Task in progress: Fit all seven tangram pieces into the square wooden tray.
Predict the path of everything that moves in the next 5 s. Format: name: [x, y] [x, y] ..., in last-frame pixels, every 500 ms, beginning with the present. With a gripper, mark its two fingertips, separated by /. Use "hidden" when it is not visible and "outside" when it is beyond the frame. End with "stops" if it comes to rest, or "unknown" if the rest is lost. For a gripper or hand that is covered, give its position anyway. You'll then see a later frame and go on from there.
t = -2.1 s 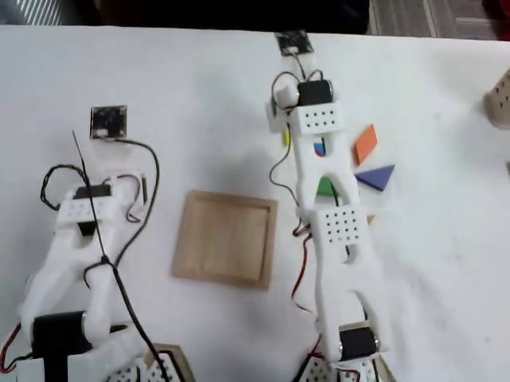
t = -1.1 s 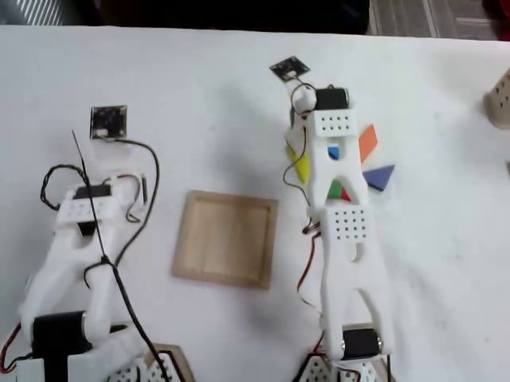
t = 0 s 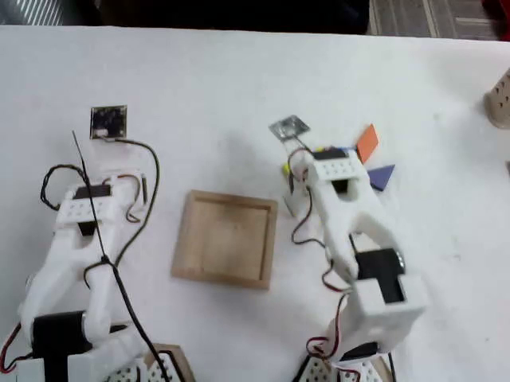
yellow large triangle: [304, 171] [304, 171] [304, 174] [304, 174] [303, 176] [302, 180] [301, 192] [300, 215] [300, 220] stops
right gripper: [304, 203]/[323, 193] [312, 185]/[332, 177] [301, 166]/[322, 160] [300, 198]/[320, 189] [301, 205]/[322, 197] [306, 177]/[327, 172] [304, 184]/[324, 176] [307, 221]/[327, 210] [319, 221]/[339, 214] [307, 217]/[329, 211] [322, 222]/[342, 214]

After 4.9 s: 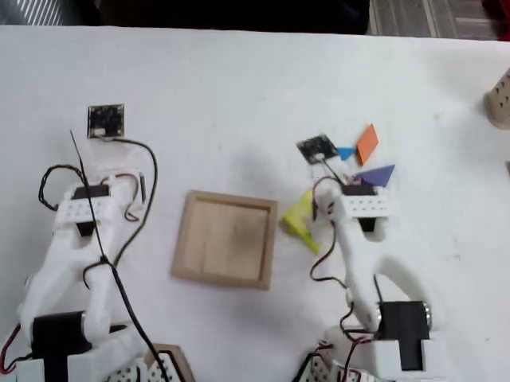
yellow large triangle: [302, 220] hidden hidden hidden hidden hidden hidden hidden hidden [327, 224] [327, 224]
right gripper: [324, 222]/[344, 213] [312, 224]/[333, 217] [300, 225]/[322, 221] [314, 229]/[335, 221] [321, 224]/[341, 216] [309, 225]/[328, 216] [305, 222]/[325, 214] [304, 220]/[324, 213] [304, 220]/[324, 213] stops

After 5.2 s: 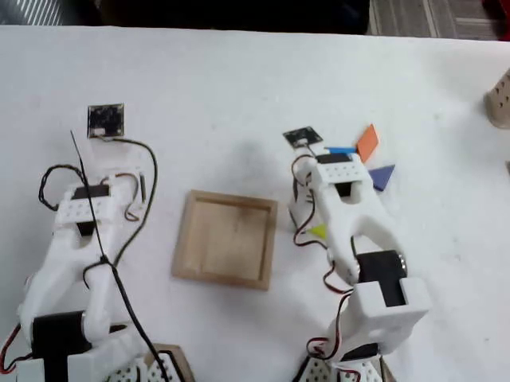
yellow large triangle: [327, 224] [296, 160] [296, 160] [296, 161] [296, 162] [299, 178] [303, 198] [310, 216] hidden [316, 216] [314, 216]
square wooden tray: [226, 239] [226, 239] [226, 239] [226, 239] [226, 239] [226, 239] [224, 242] [222, 250] stops
right gripper: [308, 223]/[328, 216] [317, 218]/[339, 213] [307, 188]/[328, 183] [286, 154]/[309, 148] [277, 156]/[301, 150] [278, 169]/[302, 161] [283, 191]/[307, 181] [288, 218]/[311, 205] [293, 228]/[316, 214] [297, 216]/[319, 204] [295, 218]/[316, 205]

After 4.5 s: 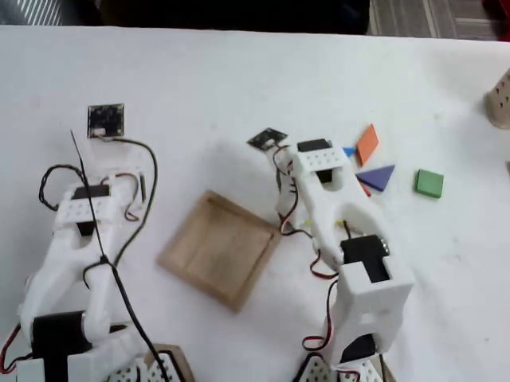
right gripper: [297, 216]/[319, 204] [295, 218]/[316, 205] [292, 217]/[314, 204] [291, 213]/[314, 201] [295, 215]/[319, 202] [297, 222]/[318, 207] [301, 232]/[319, 212] [303, 236]/[319, 215] [306, 235]/[320, 215] [304, 234]/[317, 214] [298, 233]/[310, 214]

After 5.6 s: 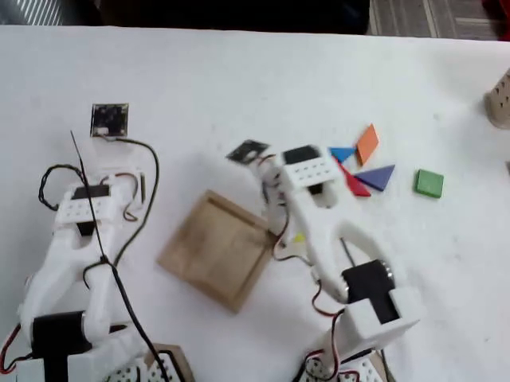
yellow large triangle: [302, 224] [269, 227] [243, 228] [242, 228] [246, 228] [243, 228] [238, 227] [237, 226] stops
left gripper: [104, 191]/[117, 191] [100, 191]/[113, 191] [100, 191]/[112, 191] [127, 195]/[140, 197] [203, 224]/[214, 231] [224, 229]/[232, 237] [221, 227]/[229, 235] [223, 226]/[231, 234] [223, 227]/[231, 235] [177, 228]/[186, 236] [168, 222]/[176, 230]
right gripper: [290, 232]/[303, 213] [256, 238]/[269, 215] [240, 237]/[254, 212] [298, 216]/[318, 203] [363, 240]/[388, 241] [373, 241]/[397, 243] stops

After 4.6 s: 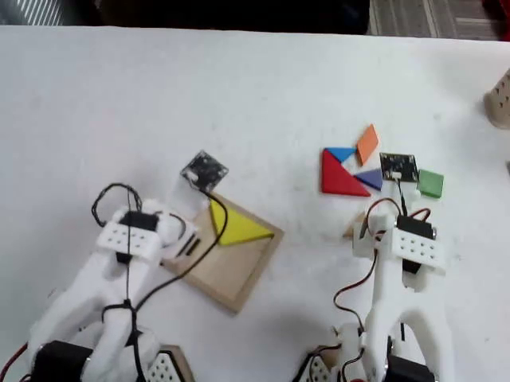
yellow large triangle: [235, 226] [233, 226] [230, 225] [232, 220] [233, 207] [234, 202] stops
square wooden tray: [222, 251] [219, 251] [217, 252] [222, 248] [227, 234] [230, 228] stops
left gripper: [168, 228]/[177, 236] [170, 220]/[178, 228] [177, 214]/[186, 221] [180, 212]/[191, 217] [182, 203]/[193, 206] [197, 203]/[207, 207] [220, 210]/[230, 216] [228, 196]/[238, 201] [214, 189]/[224, 194] [154, 186]/[167, 188] [143, 189]/[155, 191]
right gripper: [371, 244]/[395, 245] [371, 244]/[395, 245] [371, 244]/[395, 245] [371, 244]/[395, 245] [371, 244]/[395, 245] [371, 244]/[395, 245] [371, 244]/[395, 245] [371, 244]/[395, 245] [421, 231]/[445, 235] [398, 197]/[420, 195] [334, 184]/[354, 170]

